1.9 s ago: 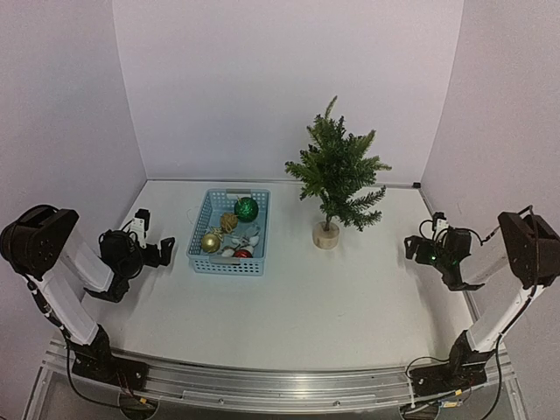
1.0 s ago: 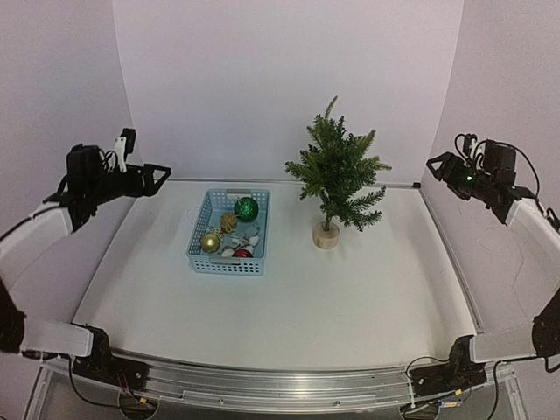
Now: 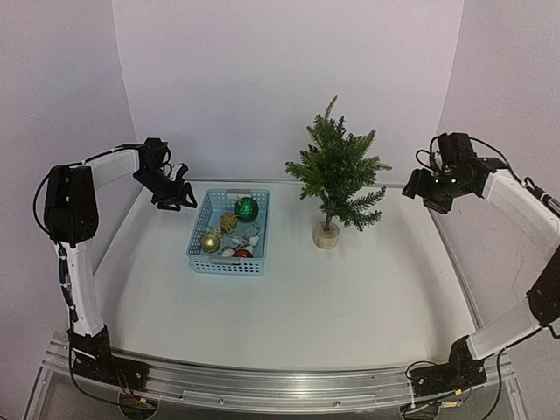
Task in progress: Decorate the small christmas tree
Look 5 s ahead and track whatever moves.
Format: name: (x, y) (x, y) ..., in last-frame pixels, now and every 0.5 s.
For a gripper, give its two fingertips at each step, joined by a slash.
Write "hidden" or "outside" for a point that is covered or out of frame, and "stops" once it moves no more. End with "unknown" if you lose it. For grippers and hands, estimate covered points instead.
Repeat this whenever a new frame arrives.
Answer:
wire string lights with clear battery box: (233, 236) (233, 236) (215, 205) (231, 156) (270, 159) (305, 165) (299, 161) (313, 161) (300, 157) (298, 155) (310, 158)
robot's left gripper: (181, 209)/(196, 206) (189, 216)/(195, 214) (193, 186)/(194, 186) (215, 83)/(215, 83) (276, 77)/(276, 77) (299, 94)/(299, 94) (300, 87)/(300, 87) (303, 85)/(303, 85) (302, 81)/(302, 81) stops
robot's right gripper: (404, 192)/(425, 203) (402, 194)/(423, 205) (404, 175)/(425, 186) (403, 112)/(419, 125) (357, 99)/(365, 110) (362, 164)/(375, 171) (380, 196)/(401, 199) (356, 159)/(368, 174) (354, 164)/(364, 176) (361, 170)/(374, 181) (358, 174)/(372, 184)

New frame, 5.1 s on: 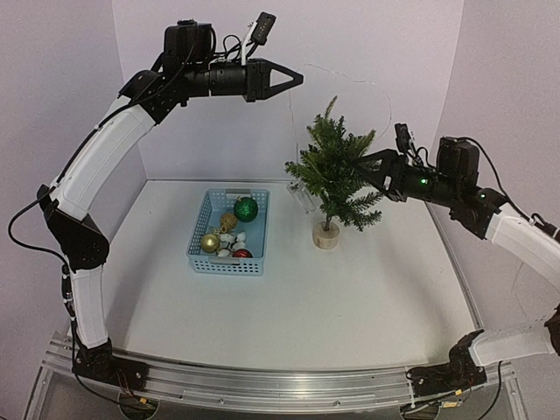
wire string lights with clear battery box: (314, 159) (300, 156) (313, 168) (326, 185) (329, 196) (326, 192) (326, 188) (327, 176) (325, 172) (318, 177) (314, 183)
robot's left gripper: (301, 79)/(301, 79) (303, 81)/(303, 81) (305, 108)/(305, 108) (316, 153)/(317, 153) (317, 156)/(319, 157) (323, 114)/(327, 127) (339, 117)/(348, 134) (346, 111)/(346, 111) (325, 74)/(325, 74) (304, 79)/(305, 79) (306, 102)/(306, 102)
robot's right gripper: (353, 163)/(365, 176) (353, 155)/(355, 159) (376, 135)/(376, 135) (409, 65)/(409, 65) (381, 40)/(381, 40) (367, 37)/(367, 37) (358, 18)/(358, 18) (357, 12)/(357, 12) (361, 6)/(362, 6) (365, 36)/(365, 36) (387, 85)/(387, 85)

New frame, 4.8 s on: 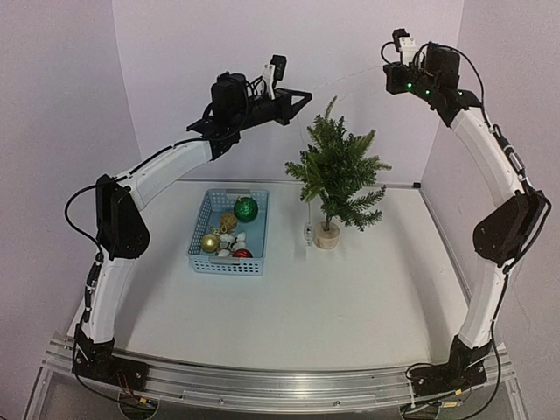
wire string lights with clear battery box: (315, 181) (313, 187) (315, 196) stops
robot's left gripper: (307, 96)/(307, 96) (310, 119)/(310, 119) (316, 138)/(316, 138) (310, 140)/(316, 143) (303, 120)/(317, 127) (305, 82)/(318, 98) (376, 137)/(382, 173) (380, 149)/(389, 176) (388, 153)/(389, 154) (387, 168)/(387, 168) (365, 210)/(365, 210)
robot's right gripper: (385, 69)/(385, 68) (393, 119)/(393, 119) (399, 155)/(399, 155) (407, 162)/(407, 162) (416, 163)/(416, 163) (407, 151)/(407, 151) (396, 156)/(396, 156) (395, 152)/(395, 153) (394, 150)/(394, 150) (390, 158)/(390, 158) (390, 166)/(390, 166)

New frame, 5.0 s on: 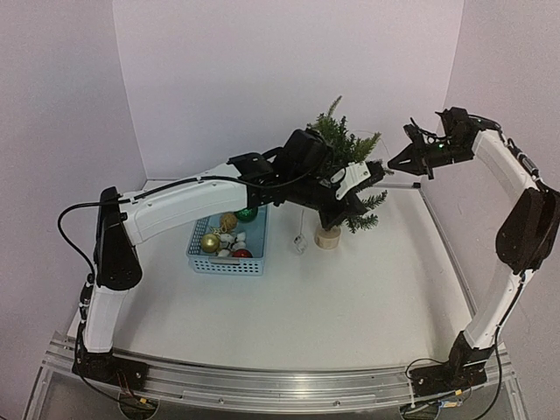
wire string lights with clear battery box: (314, 199) (313, 198) (311, 197) (310, 195) (308, 195) (310, 196) (311, 197) (307, 195) stops
robot's left gripper: (363, 210)/(363, 211) (363, 175)/(366, 186) (355, 178)/(355, 178) (321, 168)/(321, 168) (339, 172)/(341, 192) (352, 187)/(352, 198) (344, 194)/(344, 194) (314, 189)/(314, 189) (307, 200)/(308, 200) (310, 204)/(310, 204) (315, 188)/(319, 203)
robot's right gripper: (390, 166)/(390, 166) (388, 167)/(388, 167) (387, 171)/(387, 171) (369, 178)/(369, 179) (365, 176)/(366, 176) (365, 175)/(365, 175) (365, 175)/(367, 177) (363, 169)/(367, 176) (373, 165)/(379, 176) (377, 163)/(383, 174) (381, 159)/(388, 170)

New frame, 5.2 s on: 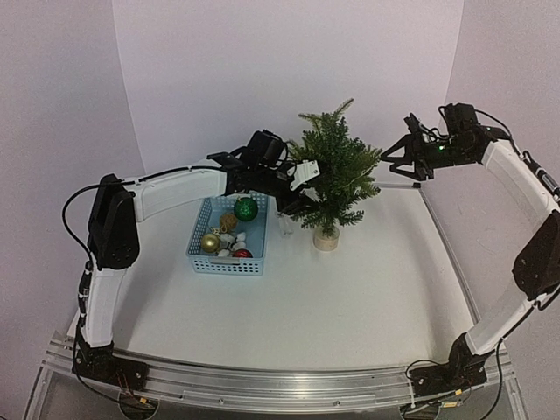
wire string lights with clear battery box: (304, 192) (306, 192) (304, 192) (304, 192) (314, 192) (303, 208) (303, 203) (299, 207) (305, 206) (300, 207) (305, 206)
robot's left gripper: (310, 187)/(315, 208) (302, 183)/(306, 214) (283, 170)/(286, 193) (256, 194)/(264, 207) (284, 192)/(293, 202) (291, 191)/(301, 200) (287, 190)/(297, 200) (274, 183)/(287, 197) (260, 169)/(276, 189) (245, 163)/(264, 186) (222, 163)/(239, 180)
robot's right gripper: (382, 158)/(391, 169) (388, 166)/(399, 176) (367, 195)/(375, 205) (337, 209)/(343, 219) (329, 221)/(335, 231) (326, 227)/(331, 235) (330, 222)/(337, 231) (339, 209)/(347, 218) (352, 203)/(362, 212) (363, 200)/(374, 208) (367, 192)/(378, 200)

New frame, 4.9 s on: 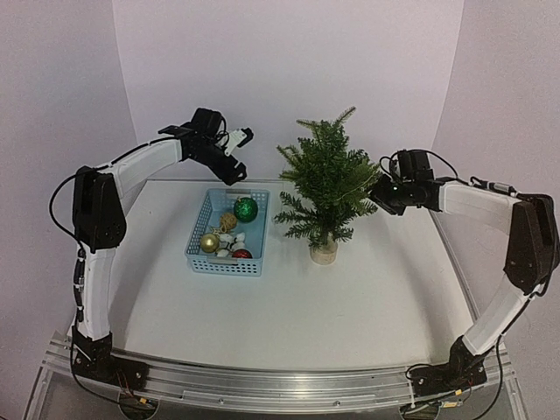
green glitter ball ornament: (246, 209) (246, 209) (246, 209) (246, 209) (246, 209) (248, 210) (248, 209) (251, 191) (244, 160) (237, 129) (235, 104)
robot's left gripper: (227, 160)/(244, 178) (214, 191)/(230, 207) (230, 187)/(245, 204) (252, 194)/(248, 222) (252, 197)/(242, 223) (251, 200)/(243, 221) (252, 200)/(245, 220) (253, 175)/(250, 197) (243, 144)/(242, 169) (231, 91)/(233, 126) (233, 85)/(235, 120)
robot's right gripper: (366, 194)/(377, 201) (377, 187)/(390, 194) (377, 189)/(390, 196) (376, 189)/(389, 196) (375, 191)/(389, 198) (375, 191)/(388, 198) (376, 190)/(389, 196) (386, 157)/(399, 164) (380, 87)/(396, 104) (280, 83)/(292, 100) (249, 95)/(261, 109)

